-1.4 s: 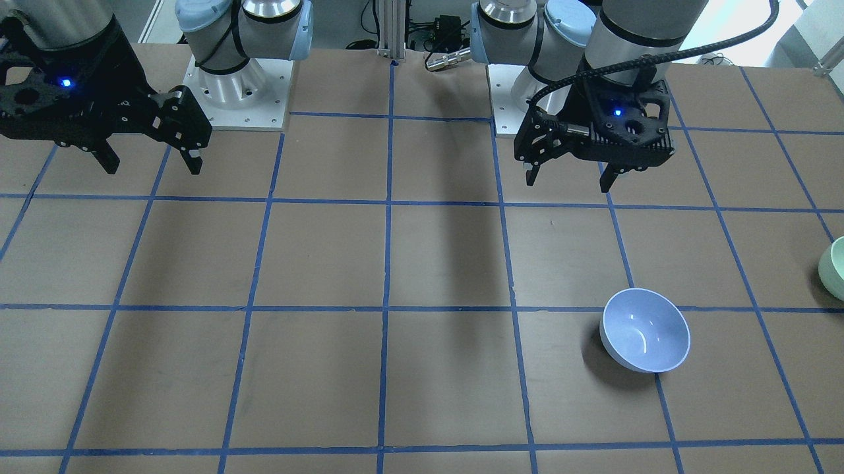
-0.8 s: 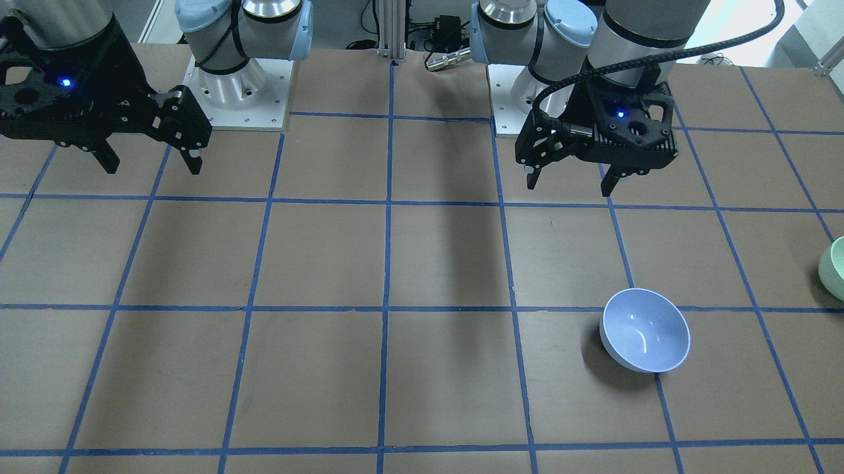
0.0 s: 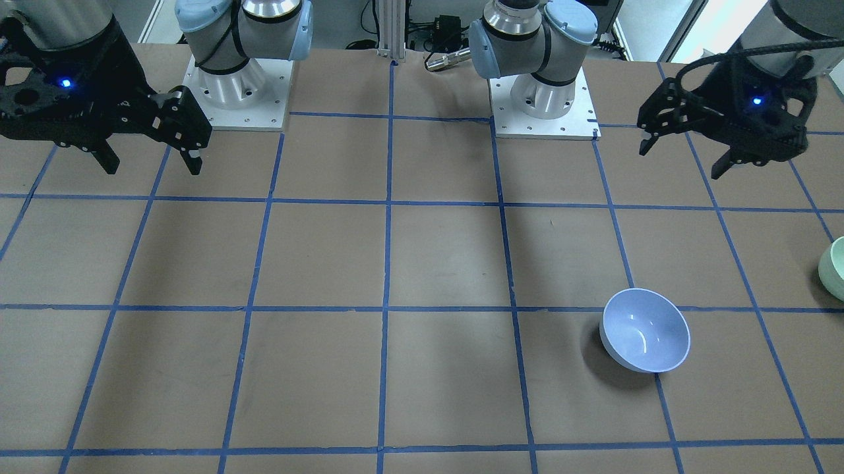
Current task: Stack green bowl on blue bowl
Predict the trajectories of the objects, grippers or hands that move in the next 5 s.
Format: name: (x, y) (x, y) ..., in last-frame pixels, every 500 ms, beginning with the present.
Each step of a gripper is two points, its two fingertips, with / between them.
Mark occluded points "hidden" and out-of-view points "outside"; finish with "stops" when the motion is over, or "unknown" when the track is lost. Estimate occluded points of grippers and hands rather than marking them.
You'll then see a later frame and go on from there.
green bowl: (843, 271) (843, 271) (843, 271) (843, 271) (843, 271) (843, 271) (843, 271) (843, 271) (843, 274) (843, 278) (808, 288)
robot's left gripper: (712, 174)/(647, 152) (823, 189)/(766, 154) outside/(840, 184) outside outside/(837, 227) outside/(828, 234) (842, 270)/(826, 241) (838, 257)/(834, 251) outside outside (785, 264)/(783, 260)

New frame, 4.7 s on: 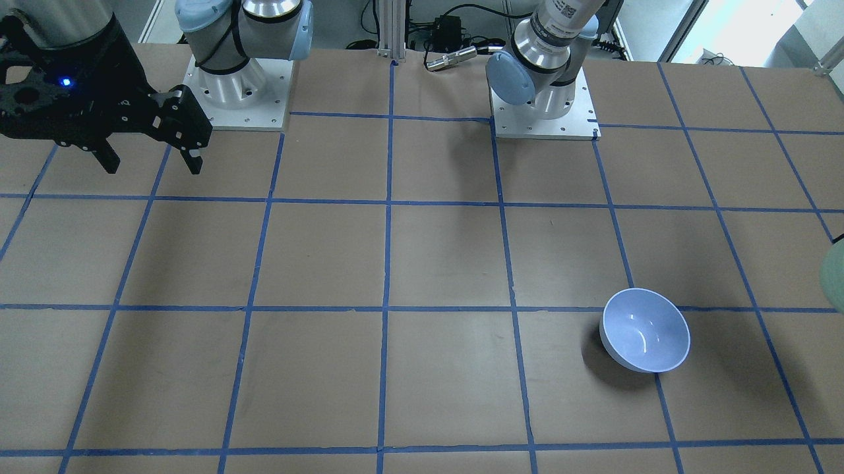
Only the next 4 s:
green bowl: (843, 279) (778, 294) (713, 309) (661, 322) (656, 324) (652, 325) stops
robot's left gripper: (841, 248)/(839, 245) (731, 271)/(729, 268) (659, 285)/(657, 282) (636, 287)/(635, 285) (647, 301)/(637, 282) (689, 280)/(655, 235) (698, 201)/(646, 158) (622, 173)/(562, 144) (587, 169)/(523, 158)

